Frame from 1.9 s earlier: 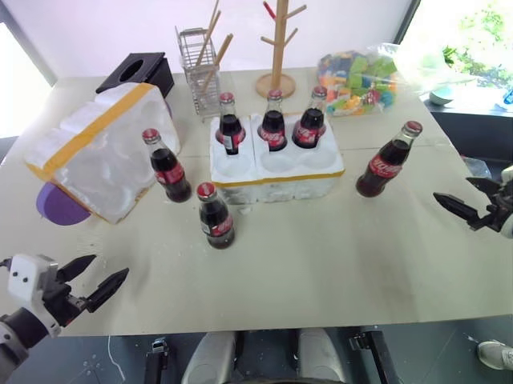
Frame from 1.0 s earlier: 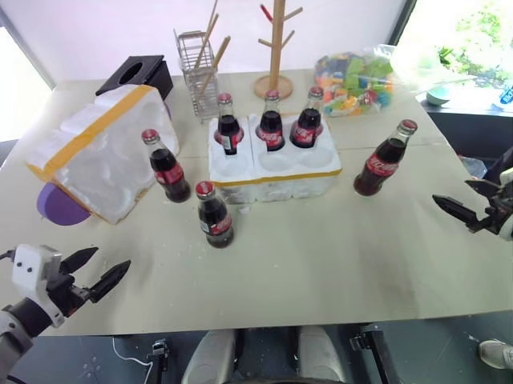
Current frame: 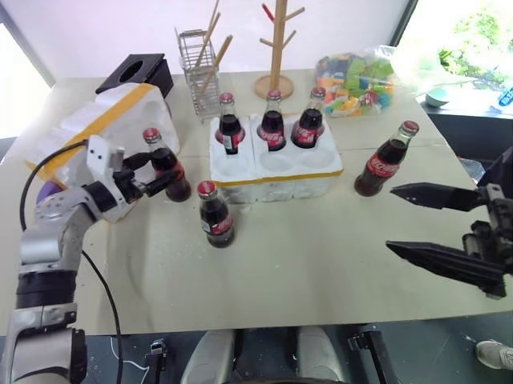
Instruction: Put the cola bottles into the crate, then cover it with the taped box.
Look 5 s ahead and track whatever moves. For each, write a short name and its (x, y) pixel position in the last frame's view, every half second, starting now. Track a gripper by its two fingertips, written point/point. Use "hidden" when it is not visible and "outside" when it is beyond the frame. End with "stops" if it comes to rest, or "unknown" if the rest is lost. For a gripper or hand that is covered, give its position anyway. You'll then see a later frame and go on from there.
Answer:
glass cola bottle: (168, 168) (167, 170) (184, 126) (244, 111) (278, 121) (282, 145) (283, 146) (280, 146) stops
glass cola bottle: (216, 216) (216, 215) (219, 213) (222, 212) (223, 212) (222, 212) (217, 212) (218, 211) (214, 176) (209, 133) (224, 132)
left gripper: (155, 154)/(180, 172) (165, 157)/(181, 172) (183, 112)/(199, 132) (243, 98)/(258, 116) (280, 105)/(293, 129) (274, 128)/(285, 153) (226, 108)/(239, 140) (204, 179)/(213, 217) (204, 166)/(216, 199) (210, 133)/(227, 159) (226, 126)/(240, 147)
right gripper: (390, 190)/(386, 243) (388, 177)/(381, 228) (394, 175)/(383, 221) (405, 180)/(389, 224) (404, 176)/(385, 216) (392, 169)/(371, 206) (378, 165)/(360, 200) (367, 167)/(354, 202) (367, 166)/(353, 200) (370, 164)/(353, 197) (374, 162)/(356, 194)

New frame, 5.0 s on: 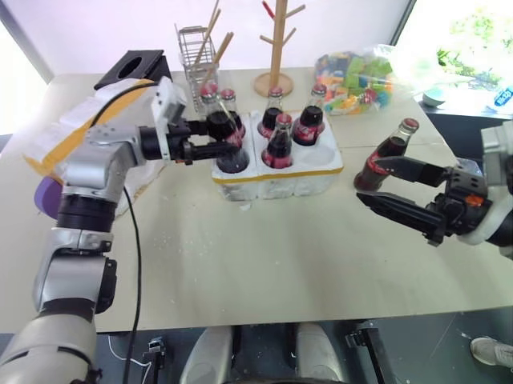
glass cola bottle: (279, 146) (279, 146) (273, 146) (269, 146) (265, 145) (264, 145) (267, 146) (262, 146) (266, 145) stops
glass cola bottle: (224, 132) (231, 150) (228, 150) (224, 151) (219, 151) (218, 151) (221, 150) (215, 152) (218, 151) stops
glass cola bottle: (384, 159) (382, 158) (377, 157) (377, 147) (377, 136) (357, 114) (315, 134) (302, 141) (306, 142) stops
white foam box with yellow tape and purple handles: (103, 149) (104, 150) (103, 152) (97, 153) (91, 155) (89, 155) (92, 155) (87, 156) (90, 153) (88, 144) (94, 129)
left gripper: (226, 126)/(240, 147) (237, 145)/(247, 171) (214, 159)/(217, 200) (222, 161)/(229, 201) (229, 163)/(241, 202) (227, 163)/(240, 200) (222, 163)/(235, 199) (81, 174)/(101, 213) outside (19, 187)/(33, 201) (45, 173)/(51, 182)
right gripper: (374, 162)/(356, 194) (379, 164)/(358, 195) (415, 178)/(381, 189) (398, 157)/(369, 167) (380, 135)/(357, 145) (355, 114)/(332, 126) (320, 134)/(294, 150) (366, 115)/(347, 142) (366, 115)/(354, 150) (362, 123)/(354, 164) (365, 130)/(357, 173)

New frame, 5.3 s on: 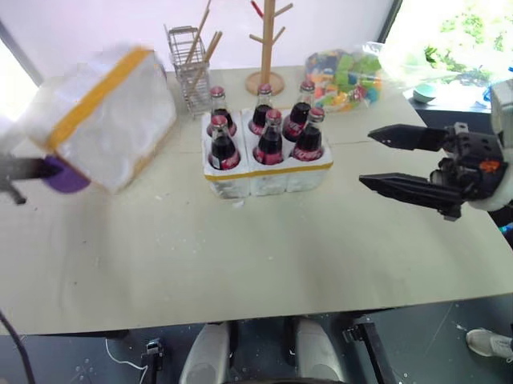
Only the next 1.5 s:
white foam box with yellow tape and purple handles: (99, 120) (151, 76) (210, 91) (269, 106)
left gripper: (60, 164)/(62, 170) (100, 123)/(101, 129) (142, 117)/(143, 122) (185, 110)/(184, 115)
right gripper: (367, 134)/(358, 178) (372, 135)/(358, 175) (374, 139)/(358, 176) (375, 143)/(358, 178)

